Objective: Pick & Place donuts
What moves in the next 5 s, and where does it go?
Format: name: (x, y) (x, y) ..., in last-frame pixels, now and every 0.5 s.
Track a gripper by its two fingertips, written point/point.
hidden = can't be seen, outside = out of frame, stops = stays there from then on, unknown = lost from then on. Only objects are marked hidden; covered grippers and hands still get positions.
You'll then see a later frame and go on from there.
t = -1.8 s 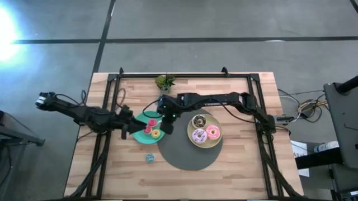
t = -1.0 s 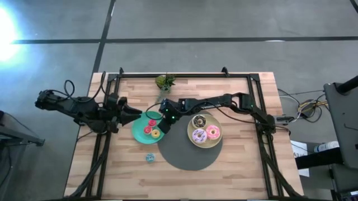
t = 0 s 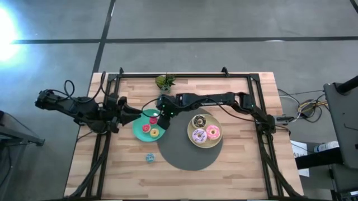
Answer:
robot's left gripper: (142, 111)/(141, 114) (141, 118)/(142, 120) (144, 119)/(145, 120) (147, 111)/(148, 111) (154, 111)/(154, 111) (163, 112)/(163, 112) (160, 110)/(160, 110) (160, 112)/(160, 112) (165, 116)/(165, 116) (162, 123)/(162, 123) (160, 124)/(160, 124)
robot's right gripper: (160, 119)/(162, 114) (162, 117)/(164, 113) (170, 110)/(172, 105) (182, 104)/(184, 101) stops

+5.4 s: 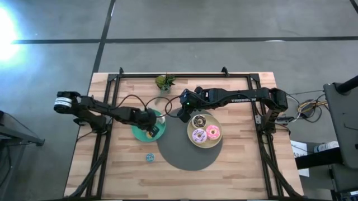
teal plate: (149, 126) (146, 121) (142, 116) (140, 114) (141, 114) (142, 115) (145, 117) (148, 119) stops
small white donut: (161, 119) (157, 113) (153, 107) (151, 104) (152, 104) (153, 105) (157, 108) (160, 111) stops
small yellow donut: (150, 134) (148, 129) (146, 124) (145, 121) (145, 121) (146, 122) (148, 125) (150, 127) stops
robot's left gripper: (154, 125)/(154, 125) (153, 114)/(153, 114) (150, 114)/(150, 114) (150, 111)/(150, 111) (153, 115)/(153, 115) (155, 119)/(155, 119) (160, 128)/(160, 128) (143, 119)/(143, 119) (136, 123)/(136, 123) stops
robot's right gripper: (183, 106)/(185, 103) (184, 106)/(186, 104) (185, 106)/(186, 104) (183, 107)/(185, 104) (183, 106)/(184, 104) (183, 106)/(184, 104) (180, 110)/(182, 108) (167, 116)/(168, 115) (162, 112)/(163, 111) (162, 115)/(163, 114) (162, 119)/(163, 118)

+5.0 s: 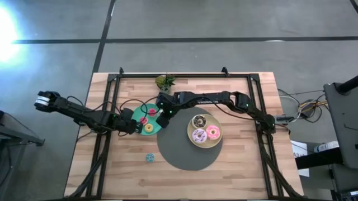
small white donut: (160, 113) (159, 115) (158, 118) (157, 120) (156, 122) hidden hidden hidden hidden hidden hidden
small yellow donut: (148, 128) (146, 128) (143, 129) stops
robot's left gripper: (138, 123)/(138, 123) (138, 123)/(138, 123) (137, 124)/(137, 124) (137, 124)/(137, 124) (138, 124)/(138, 124) (139, 123)/(139, 123) (140, 121)/(140, 121) (141, 121)/(141, 121) (141, 121)/(141, 121) (140, 118)/(140, 118) (137, 113)/(137, 113)
robot's right gripper: (162, 119)/(163, 118) (162, 112)/(162, 111) (161, 116)/(162, 114) (159, 125)/(159, 124) (155, 127)/(154, 124) (158, 129)/(155, 124) (158, 130)/(155, 125) (158, 129)/(156, 125) (158, 127)/(158, 126) (151, 124)/(151, 124) (149, 125)/(148, 124)

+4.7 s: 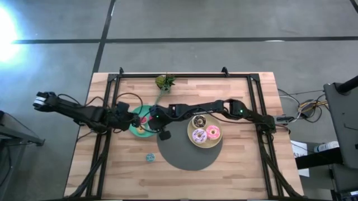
robot's left gripper: (138, 114)/(138, 114) (136, 113)/(136, 113) (135, 114)/(135, 114) (139, 128)/(139, 128) (142, 148)/(143, 150) (148, 157)/(149, 160) (146, 153)/(148, 157) (149, 156)/(151, 159) (151, 154)/(151, 155) (142, 115)/(142, 115) (145, 110)/(145, 110)
robot's right gripper: (151, 127)/(151, 127) (150, 127)/(149, 124) (154, 129)/(153, 124) (157, 141)/(155, 137) (168, 134)/(168, 128) (187, 138)/(187, 131) (196, 134)/(197, 127) (198, 135)/(198, 128) (197, 134)/(197, 127) (195, 131)/(195, 125) (194, 131)/(195, 125)

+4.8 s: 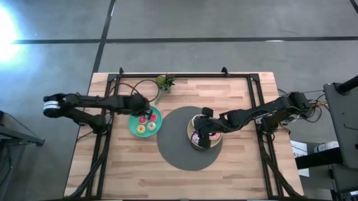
robot's left gripper: (142, 109)/(142, 109) (145, 111)/(145, 111) (142, 109)/(145, 110) (151, 113)/(153, 115) (154, 121)/(155, 122) (156, 116)/(156, 119) (144, 116)/(143, 118) (140, 116)/(139, 119) (142, 117)/(141, 119) stops
robot's right gripper: (194, 132)/(195, 125) (194, 130)/(195, 124) (194, 130)/(195, 124) (200, 130)/(201, 124) (218, 116)/(219, 113) (224, 119)/(224, 115) (223, 114)/(223, 112) (223, 113)/(223, 111) (222, 114)/(223, 112) stops

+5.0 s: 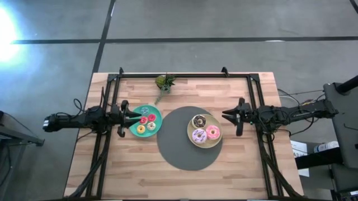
robot's right gripper: (221, 116)/(222, 113) (222, 115)/(222, 113) (222, 115)/(222, 112) (227, 122)/(227, 119) (229, 129)/(228, 126) (227, 125)/(227, 123) stops

